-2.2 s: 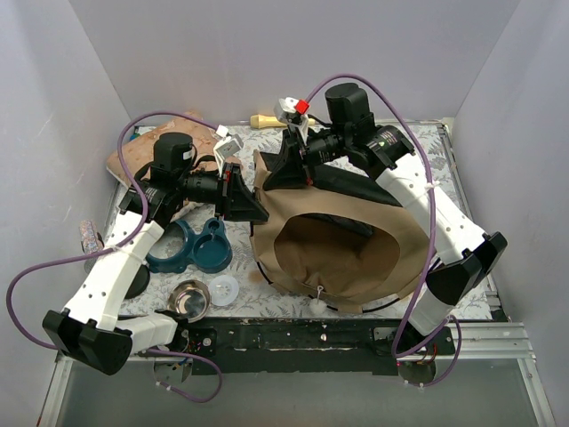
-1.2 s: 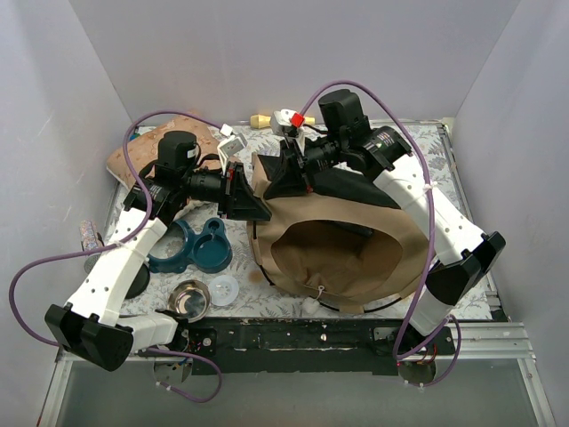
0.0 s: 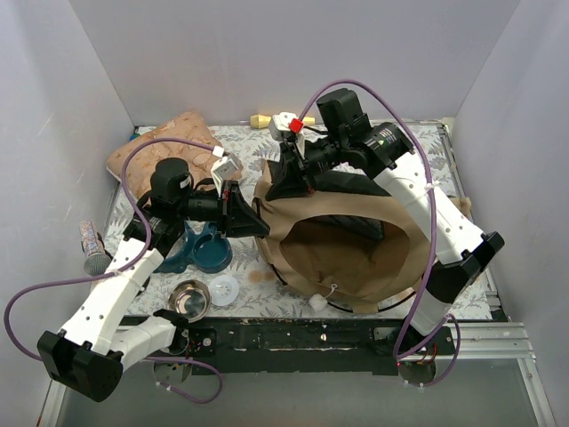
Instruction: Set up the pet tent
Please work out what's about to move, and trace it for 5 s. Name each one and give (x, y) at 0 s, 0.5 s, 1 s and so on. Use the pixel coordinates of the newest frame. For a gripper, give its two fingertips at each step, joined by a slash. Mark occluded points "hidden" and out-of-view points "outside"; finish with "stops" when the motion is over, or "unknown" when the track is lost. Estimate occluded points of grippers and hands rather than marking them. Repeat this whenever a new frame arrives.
tan and black pet tent: (347, 237) (351, 241) (356, 243) (353, 240) (338, 225) (336, 230) (334, 230) (332, 229) (338, 177) (382, 146) (387, 178)
robot's left gripper: (269, 228)/(269, 229) (272, 233)/(272, 234) (279, 243)/(279, 244) (277, 229)/(278, 231) (254, 196)/(255, 198) (245, 213)/(246, 214) (243, 217)/(244, 219) (243, 218)/(244, 220) (241, 211)/(249, 225) (241, 204)/(254, 225) (241, 175)/(253, 198)
robot's right gripper: (264, 197)/(264, 197) (270, 203)/(270, 203) (276, 214)/(276, 214) (278, 213)/(274, 199) (315, 148)/(326, 117) (410, 150)/(443, 143) (435, 213)/(465, 220) (428, 225)/(430, 226) (439, 175)/(439, 175) (481, 92)/(481, 92) (435, 119)/(435, 119)

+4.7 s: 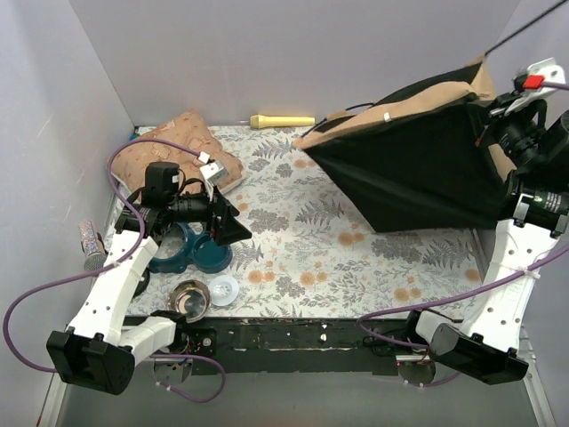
tan and black pet tent: (414, 156) (364, 197) (335, 210) (337, 196) (328, 201) (325, 202) (342, 218) (349, 231) (351, 254) (351, 261) (351, 261)
robot's left gripper: (239, 213)/(252, 234) (240, 135)/(254, 164) (285, 108)/(294, 138) (297, 103)/(308, 139) (298, 149)/(299, 151) (285, 172)/(287, 172) (284, 196)/(299, 207) (248, 182)/(261, 214) (269, 185)/(277, 221) (277, 179)/(275, 214) (280, 188)/(267, 229)
robot's right gripper: (469, 101)/(469, 101) (398, 141)/(398, 141) (379, 133)/(379, 133) (371, 122)/(371, 122) (352, 99)/(352, 99) (311, 102)/(311, 102) (287, 156)/(287, 156) (281, 186)/(281, 186) (277, 202)/(277, 202) (277, 208)/(277, 208) (278, 212)/(278, 212)

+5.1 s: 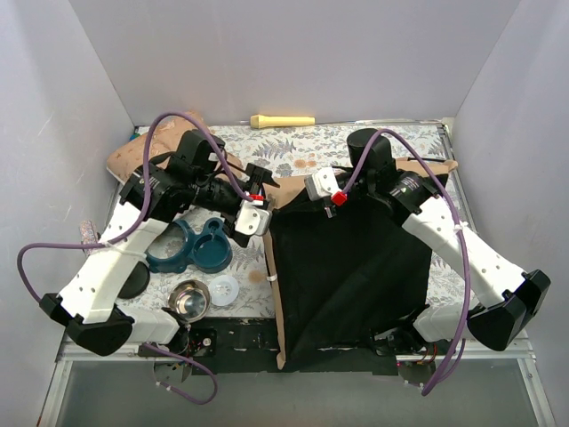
tan and black pet tent: (351, 262) (350, 263) (344, 265) (339, 239) (336, 207) (339, 209) (345, 205) (352, 203) stops
robot's left gripper: (279, 187)/(265, 229) (283, 205)/(273, 233) (275, 218)/(275, 221) (275, 198)/(276, 199) (283, 192)/(285, 193) (277, 186)/(294, 203) (232, 94)/(254, 138) (186, 141)/(209, 163) (213, 154)/(222, 167) (224, 167)/(225, 169) (225, 177)/(226, 179)
robot's right gripper: (278, 212)/(278, 212) (274, 213)/(274, 213) (279, 195)/(279, 168) (298, 184)/(307, 157) (292, 198)/(301, 172) (293, 194)/(293, 194) (310, 188)/(310, 188) (315, 187)/(315, 187) (315, 191)/(315, 191) (310, 198)/(313, 177) (292, 202)/(294, 175)

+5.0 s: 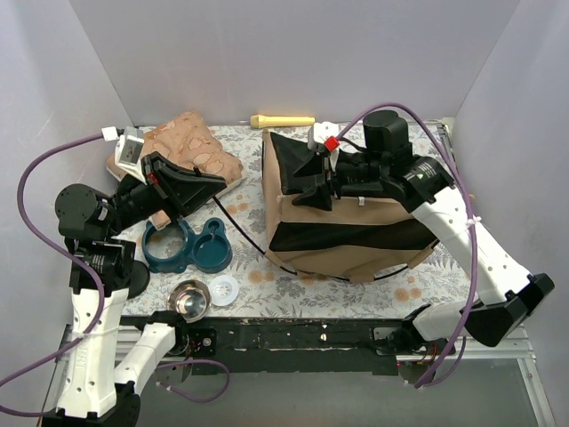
tan and black pet tent: (350, 206) (350, 206) (345, 206) (352, 210) (351, 213) (349, 210) (346, 204) (352, 202) (362, 200) (376, 198) (394, 209)
robot's left gripper: (225, 177)/(226, 179) (235, 187)/(236, 189) (234, 207)/(234, 213) (222, 164)/(225, 173) (222, 163)/(223, 165) (241, 183)/(241, 184) (270, 207)/(270, 208) (300, 222)/(299, 223) (305, 217)/(305, 218) (311, 213)/(312, 214) (316, 214)/(317, 215)
robot's right gripper: (291, 201)/(292, 176) (282, 200)/(282, 200) (288, 195)/(288, 195) (296, 182)/(296, 182) (295, 183)/(295, 183) (289, 185)/(289, 185) (286, 184)/(286, 184) (287, 178)/(287, 178) (295, 172)/(295, 172) (304, 168)/(304, 168) (306, 172)/(306, 172)

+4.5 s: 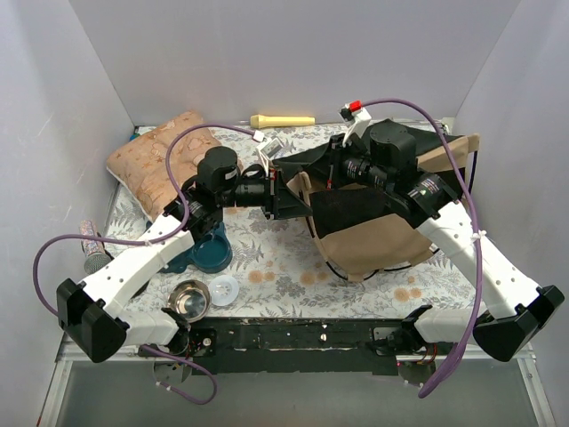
tan and black pet tent: (377, 197) (395, 210) (408, 220) (412, 226) (406, 221) (398, 215) (396, 214) (397, 214) (398, 214) (398, 214) (386, 211)
robot's left gripper: (312, 213)/(313, 214) (315, 214)/(316, 215) (291, 219)/(292, 221) (290, 224)/(290, 226) (302, 232)/(302, 233) (305, 232)/(305, 233) (305, 236)/(305, 238) (307, 238)/(307, 239) (309, 236)/(309, 238) (311, 235)/(311, 237) (293, 205)/(293, 206)
robot's right gripper: (304, 168)/(304, 168) (307, 172)/(307, 172) (313, 190)/(319, 179) (309, 208)/(313, 184) (304, 205)/(304, 205) (298, 204)/(298, 204) (298, 204)/(298, 204) (297, 207)/(297, 207) (298, 207)/(298, 207) (299, 208)/(299, 208) (309, 176)/(309, 176)

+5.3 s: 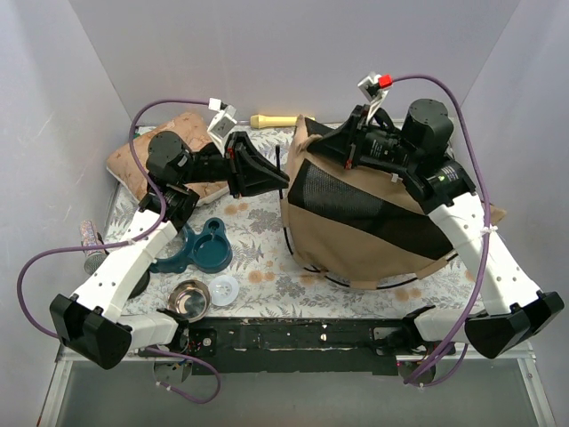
tan and black pet tent: (375, 208) (358, 204) (351, 208) (352, 215) (353, 219) (353, 221) (351, 224) stops
robot's left gripper: (289, 177)/(289, 182) (289, 160)/(288, 167) (291, 155)/(291, 157) (282, 170)/(281, 171) (289, 191)/(288, 192) (296, 208)/(296, 209) (297, 215)/(296, 216) stops
robot's right gripper: (308, 145)/(308, 145) (310, 132)/(310, 132) (308, 138)/(308, 138) (315, 172)/(318, 166) (311, 169)/(311, 169) (307, 171)/(307, 171) (306, 174)/(306, 174) (308, 175)/(308, 175) (310, 175)/(310, 175) (312, 178)/(312, 178) (310, 180)/(310, 180)

